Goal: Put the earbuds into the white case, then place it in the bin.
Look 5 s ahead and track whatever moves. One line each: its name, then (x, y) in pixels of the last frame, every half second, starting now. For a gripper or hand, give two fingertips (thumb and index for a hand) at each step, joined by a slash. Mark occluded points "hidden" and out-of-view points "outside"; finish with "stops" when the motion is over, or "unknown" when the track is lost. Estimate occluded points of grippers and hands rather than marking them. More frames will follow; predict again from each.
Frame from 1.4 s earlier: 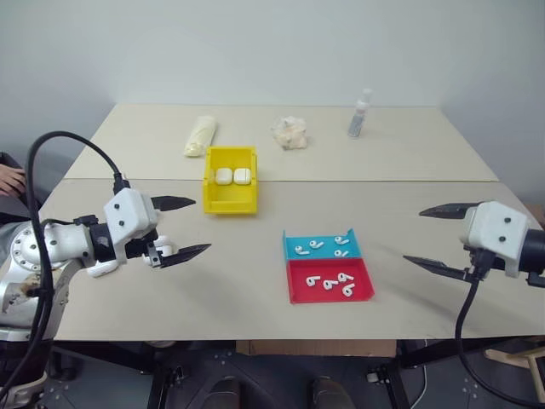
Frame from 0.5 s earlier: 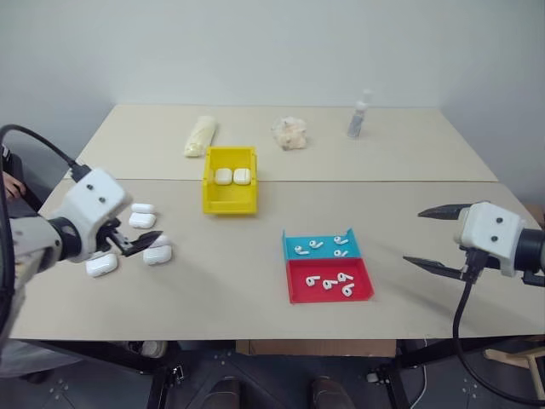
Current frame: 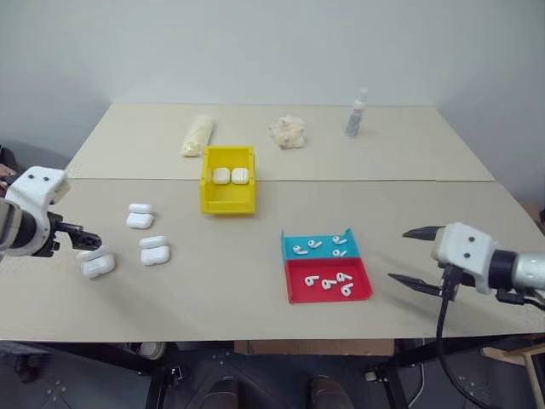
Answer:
white earbud case: (95, 262) (97, 262) (99, 261) (100, 261) (98, 261) (93, 217) (199, 184) (242, 225) (251, 248) stops
left gripper: (65, 220)/(100, 243) (71, 235)/(113, 250) (77, 249)/(125, 257) (81, 258)/(132, 261) (85, 266)/(126, 262) (81, 224)/(113, 228) (190, 182)/(217, 204) (235, 217)/(258, 246) (244, 237)/(265, 268) stops
right gripper: (402, 235)/(388, 273) (401, 239)/(386, 277) (400, 243)/(384, 280) (399, 245)/(383, 282) (400, 246)/(384, 282) (408, 235)/(390, 272) (400, 230)/(396, 273) (361, 252)/(362, 286) (335, 269)/(337, 288) (329, 277)/(330, 290) (326, 280)/(328, 289)
human hand: (14, 173)/(9, 185) (12, 167)/(9, 177) (10, 161)/(9, 170) (7, 157)/(8, 165) outside outside outside outside outside outside outside

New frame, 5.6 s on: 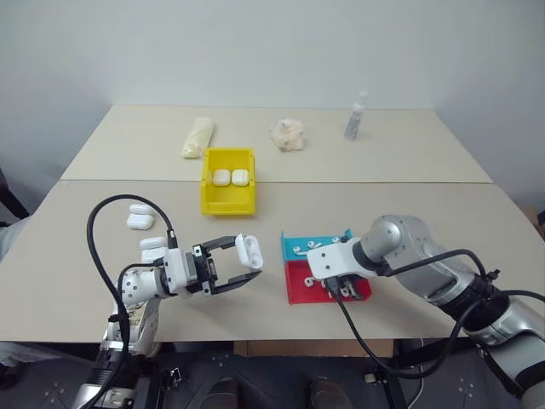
white earbud case: (249, 252) (249, 251) (274, 245) (289, 236) (291, 234) (288, 238) (274, 252) (260, 266) (255, 273) stops
white earbud: (327, 285) (324, 280) (326, 185) (300, 205) (294, 212) (289, 221) (276, 238) (263, 255) (258, 264) stops
left gripper: (242, 240)/(262, 271) (242, 240)/(262, 271) (267, 229)/(287, 271) (282, 221)/(304, 263) (284, 221)/(306, 263) (281, 224)/(302, 266) (268, 238)/(286, 277) (255, 252)/(270, 288) (250, 260)/(264, 294) stops
right gripper: (324, 281)/(326, 288) (321, 276)/(323, 284) (324, 178)/(319, 193) (294, 197)/(291, 215) (289, 203)/(286, 220) (289, 211)/(287, 227) (304, 216)/(299, 234) (319, 222)/(312, 240) (317, 231)/(313, 245) (310, 238)/(309, 249) (308, 240)/(307, 249)

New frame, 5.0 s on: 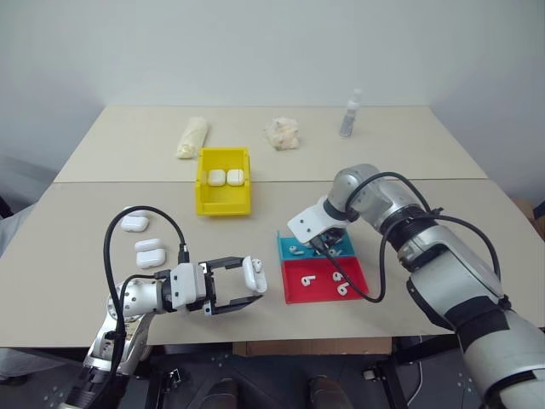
white earbud case: (255, 275) (255, 275) (255, 275) (255, 273) (274, 240) (297, 216) (303, 215) (302, 217) (302, 217) (314, 217) (321, 215)
white earbud: (257, 265) (257, 265) (257, 265) (258, 263) (277, 229) (301, 205) (308, 203) (306, 206) (304, 207) hidden hidden
white earbud: hidden hidden hidden hidden (327, 158) (331, 186) (325, 204) (311, 221) (310, 224) (320, 226) hidden
left gripper: (249, 262)/(263, 296) (249, 262)/(263, 296) (249, 262)/(263, 296) (250, 260)/(264, 294) (267, 227)/(286, 263) (289, 204)/(312, 244) (295, 203)/(318, 244) (294, 206)/(316, 246) (295, 206)/(315, 245) (306, 205)/(324, 241) (313, 202)/(328, 238)
right gripper: (308, 240)/(307, 249) (307, 241)/(307, 249) (307, 241)/(307, 248) (307, 241)/(307, 248) (324, 167)/(319, 179) (333, 181)/(323, 194) (327, 198)/(316, 212) (314, 214)/(304, 230) (314, 214)/(305, 235) (311, 205)/(308, 210) (302, 218)/(300, 223)

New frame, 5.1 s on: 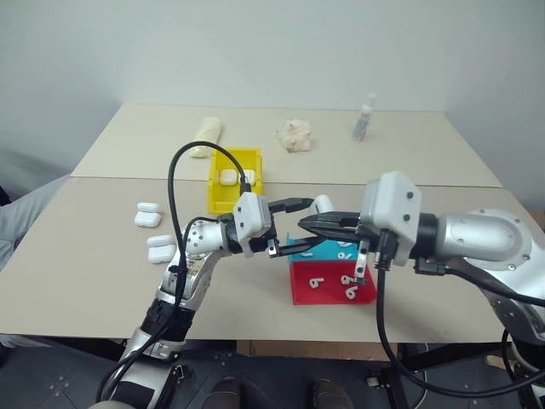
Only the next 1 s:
white earbud case: (322, 215) (294, 169) (238, 173)
left gripper: (314, 202)/(329, 237) (284, 160)/(306, 185) (228, 173)/(249, 173)
right gripper: (300, 221)/(298, 225) (342, 181)/(341, 185) (348, 210)/(347, 213)

